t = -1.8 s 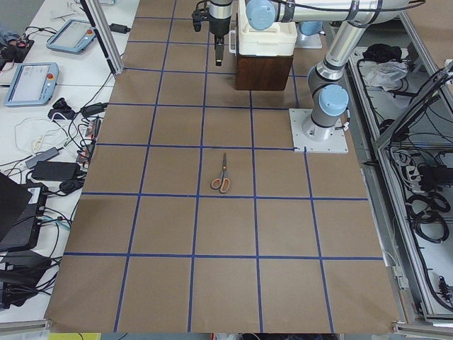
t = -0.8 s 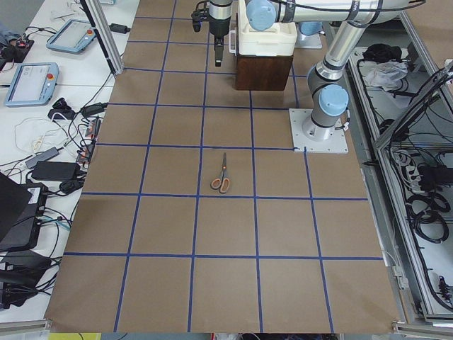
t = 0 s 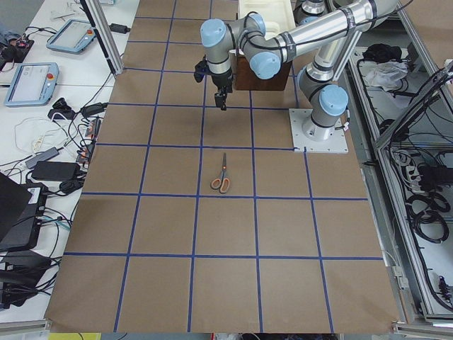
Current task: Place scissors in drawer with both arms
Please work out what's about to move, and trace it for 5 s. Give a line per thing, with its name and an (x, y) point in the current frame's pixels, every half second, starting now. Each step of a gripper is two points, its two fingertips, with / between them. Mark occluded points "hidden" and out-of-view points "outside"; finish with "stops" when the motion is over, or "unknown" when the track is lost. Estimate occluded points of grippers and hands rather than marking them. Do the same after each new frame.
robot's left gripper: (224, 109)/(230, 93) (225, 138)/(236, 122) (220, 152)/(238, 141) (215, 159)/(235, 154) (218, 171)/(237, 161) (225, 171)/(242, 160) (223, 167)/(242, 161) (216, 171)/(236, 169) (214, 174)/(234, 173) stops
robot's right gripper: outside outside (210, 4)/outside (209, 18)/(223, 10) (209, 28)/(223, 20) (209, 35)/(224, 27) (213, 41)/(227, 31) (218, 44)/(231, 34) (219, 46)/(232, 36) stops

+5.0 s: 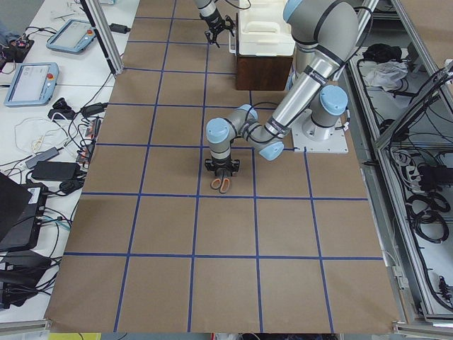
orange-handled scissors: (222, 175) (222, 175) (222, 175) (219, 172) (212, 167) (206, 161) (199, 140) (191, 97) (197, 83) (203, 71) (206, 66)
light wooden drawer with white handle: (252, 46) (252, 46) (252, 46) (252, 46) (252, 46) (252, 46) (252, 46) (252, 46) (247, 46) (242, 46) (238, 46)
robot's left gripper: (217, 174)/(231, 174) (215, 172)/(229, 173) (216, 173)/(230, 174) (218, 174)/(229, 175) (219, 174)/(226, 175) (211, 171)/(218, 171) (194, 140)/(201, 141) (187, 99)/(195, 99) (194, 80)/(202, 80) (199, 71)/(206, 70) (203, 68)/(211, 67)
robot's right gripper: (219, 48)/(233, 38) (221, 48)/(234, 38) (221, 48)/(234, 38) (221, 48)/(234, 38) (221, 49)/(234, 39) (221, 50)/(234, 39) (220, 50)/(233, 40) (216, 51)/(230, 41) (213, 49)/(226, 40) (209, 50)/(222, 41) (205, 49)/(219, 41)

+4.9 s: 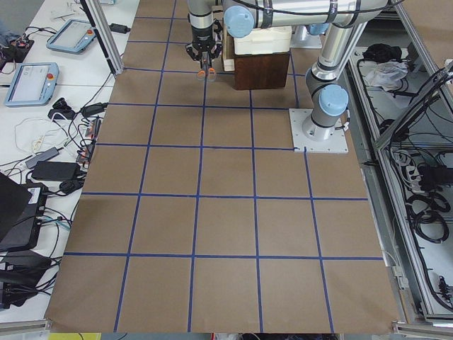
light wooden drawer with white handle: (239, 46) (236, 46) (232, 46) (229, 46) (227, 46) (225, 46) (223, 46) stops
robot's right gripper: (206, 50)/(219, 41) (203, 48)/(217, 39) (201, 46)/(215, 37) (200, 45)/(213, 37) (198, 45)/(211, 37) (196, 44)/(209, 36) (194, 44)/(208, 36) (193, 44)/(207, 36) (191, 44)/(204, 36) stops

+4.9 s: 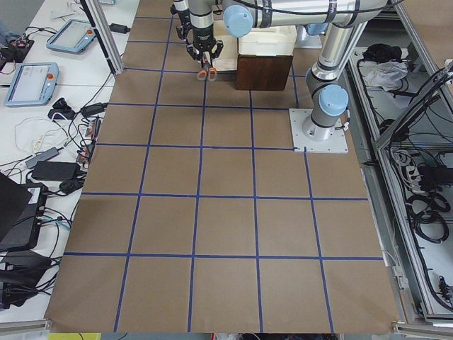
orange-handled scissors: (207, 66) (207, 66) (207, 65) (208, 52) (211, 40) (218, 34) (220, 36) (222, 38) (223, 39) (224, 40) (225, 43)
robot's left gripper: (204, 68)/(211, 67) (204, 68)/(211, 67) (204, 68)/(211, 67) (205, 57)/(212, 56) (209, 39)/(215, 38) (219, 35)/(225, 34) (221, 38)/(227, 37) (220, 39)/(226, 38) (222, 41)/(228, 39) (223, 42)/(229, 41) (221, 42)/(233, 38)
robot's right gripper: (189, 45)/(202, 37) (189, 40)/(202, 32) (192, 20)/(202, 11) outside outside outside outside stops

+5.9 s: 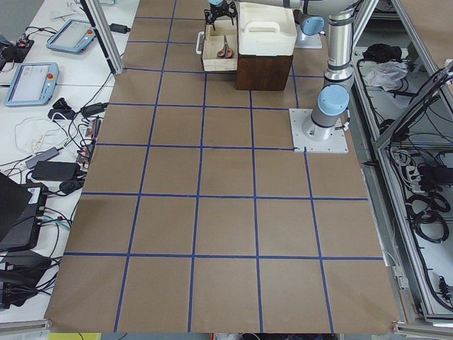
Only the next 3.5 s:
robot's left gripper: (215, 31)/(232, 26) (207, 30)/(223, 22) (199, 38)/(210, 27) (203, 45)/(208, 32) (211, 42)/(213, 29) (208, 41)/(210, 28) stops

